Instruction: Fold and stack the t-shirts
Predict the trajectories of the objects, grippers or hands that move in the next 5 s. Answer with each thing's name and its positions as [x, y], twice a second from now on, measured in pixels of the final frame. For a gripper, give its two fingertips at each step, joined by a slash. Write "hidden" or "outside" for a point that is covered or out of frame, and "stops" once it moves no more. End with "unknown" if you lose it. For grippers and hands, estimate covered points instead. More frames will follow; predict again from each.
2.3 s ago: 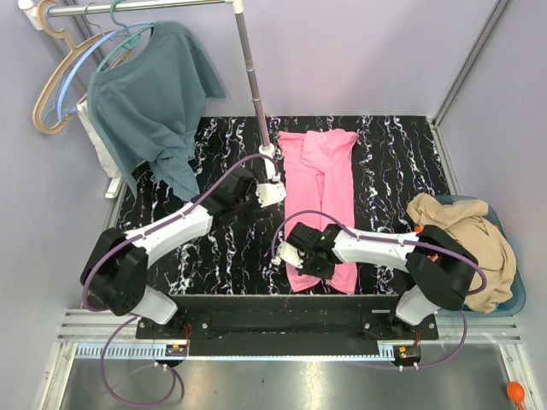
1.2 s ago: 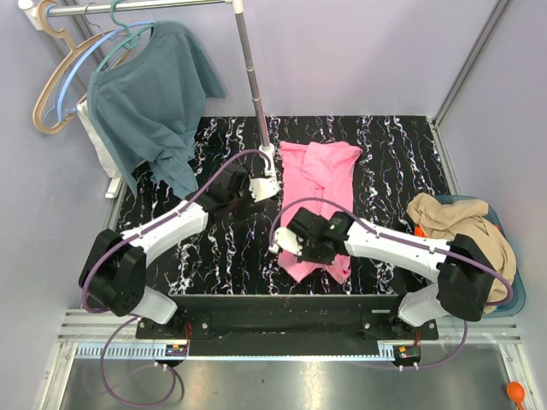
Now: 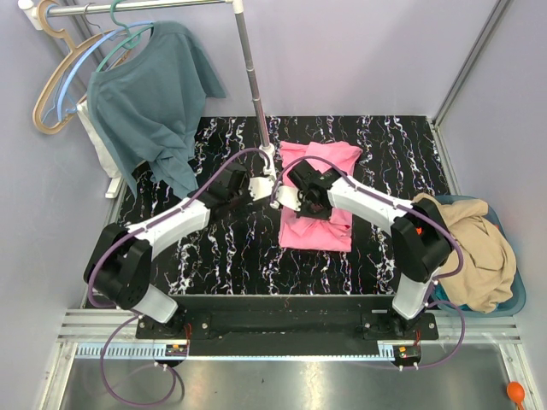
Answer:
robot's left gripper: [234, 180]/[245, 206] [229, 179]/[241, 205] [233, 177]/[246, 202] [236, 179]/[248, 205] [234, 178]/[246, 204] [230, 179]/[242, 204] [229, 180]/[241, 206] [228, 182]/[240, 207] [229, 181]/[241, 207] [231, 183]/[243, 208] [256, 195]/[266, 219]
robot's right gripper: [323, 215]/[323, 215] [322, 212]/[323, 205] [321, 210]/[330, 188] [322, 210]/[334, 189] [323, 219]/[335, 198] [322, 222]/[333, 201] [320, 223]/[331, 202] [317, 217]/[328, 197] [313, 207]/[324, 187] [314, 194]/[329, 172] [338, 226]/[354, 203]

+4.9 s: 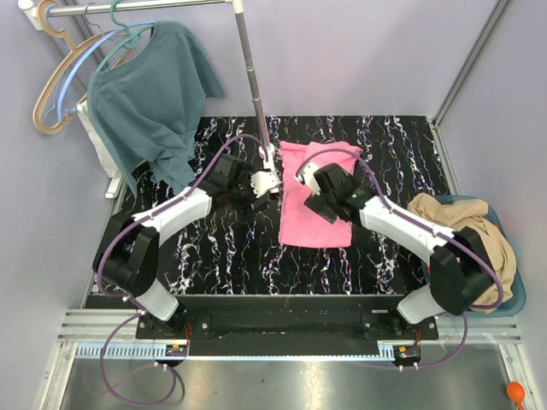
pink t-shirt: [318, 194] [318, 194] [318, 194] [318, 194] [318, 194] [318, 194] [318, 194] [314, 210] [311, 213] [310, 205] [308, 201]
robot's left gripper: [247, 190]/[258, 214] [276, 217]/[282, 239] [282, 226]/[287, 247] [282, 225]/[288, 244] [283, 225]/[289, 242] [285, 229]/[289, 238] [287, 235]/[287, 236] [276, 253]/[276, 253] [266, 255]/[266, 255] [269, 225]/[269, 226] [276, 199]/[276, 199]
robot's right gripper: [331, 209]/[348, 187] [347, 243]/[360, 222] [347, 248]/[359, 228] [345, 253]/[355, 235] [344, 249]/[352, 235] [343, 244]/[346, 237] [342, 242]/[342, 241] [339, 263]/[339, 263] [332, 259]/[332, 259] [335, 232]/[336, 232] [341, 213]/[341, 213]

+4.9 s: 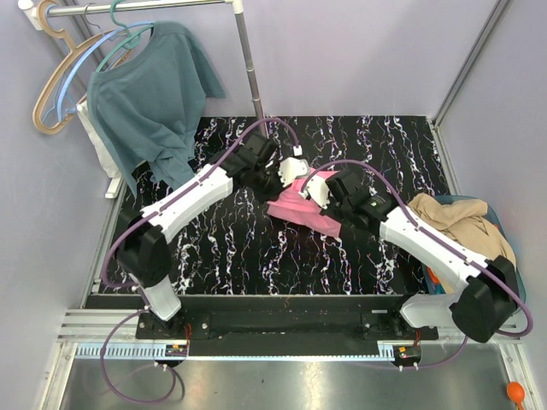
pink t-shirt: [309, 201] [308, 201] [309, 204] [309, 206] [309, 204] [310, 198] [309, 194] [313, 190] stops
robot's left gripper: [276, 199]/[276, 199] [270, 207]/[271, 207] [266, 223]/[267, 224] [269, 221]/[269, 221] [279, 197]/[279, 198] [284, 178]/[284, 178] [282, 175]/[282, 175] [280, 159]/[286, 170] [269, 144]/[284, 164] [270, 147]/[286, 168] [275, 146]/[291, 168]
robot's right gripper: [342, 212]/[342, 212] [338, 217]/[338, 217] [335, 229]/[335, 229] [334, 231]/[334, 231] [340, 213]/[340, 213] [346, 196]/[346, 196] [342, 195]/[342, 195] [349, 183]/[353, 178] [349, 174]/[357, 164] [355, 177]/[364, 167] [350, 167]/[369, 152]

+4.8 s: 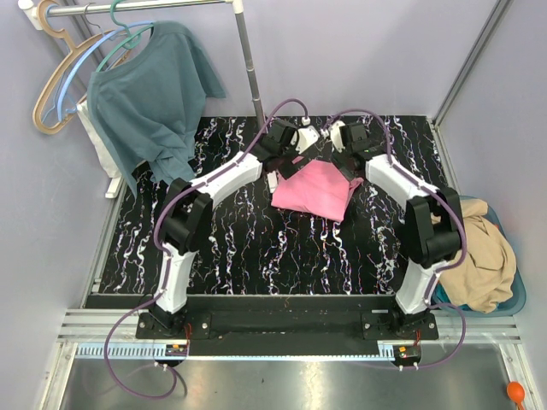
pink t-shirt: [314, 190] [314, 190] [312, 187] [312, 187] [313, 188] [313, 188] [312, 188] [312, 187] [314, 187] [317, 186] [355, 166]
robot's left gripper: [273, 146]/[290, 167] [279, 150]/[294, 171] [277, 154]/[290, 175] [279, 151]/[294, 173] [280, 147]/[295, 170] [278, 152]/[293, 175] [275, 162]/[288, 185] [274, 167]/[288, 190] stops
robot's right gripper: [353, 172]/[370, 157] [343, 175]/[362, 161] [338, 183]/[357, 170] [345, 180]/[367, 166] [341, 183]/[365, 179] [334, 189]/[354, 192] [331, 187]/[349, 191] [327, 184]/[343, 189] [318, 187]/[329, 189] [327, 191]/[327, 191] [373, 161]/[373, 161]

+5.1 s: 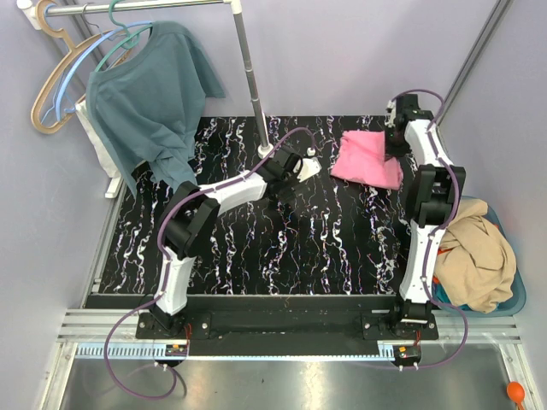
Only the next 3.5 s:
pink t-shirt: [368, 159] [404, 159] [419, 157] [424, 158] stops
robot's left gripper: [275, 170]/[287, 194] [274, 170]/[287, 193] [274, 169]/[287, 192] [274, 169]/[287, 192] [271, 170]/[286, 192] [238, 142]/[263, 157] [201, 144]/[233, 156] [184, 144]/[219, 153]
robot's right gripper: [388, 160]/[388, 160] [428, 161]/[428, 161] [441, 154]/[441, 154] [435, 155]/[450, 152] [426, 157]/[453, 153] [405, 149]/[436, 146] [389, 154]/[420, 152] [385, 158]/[415, 157]

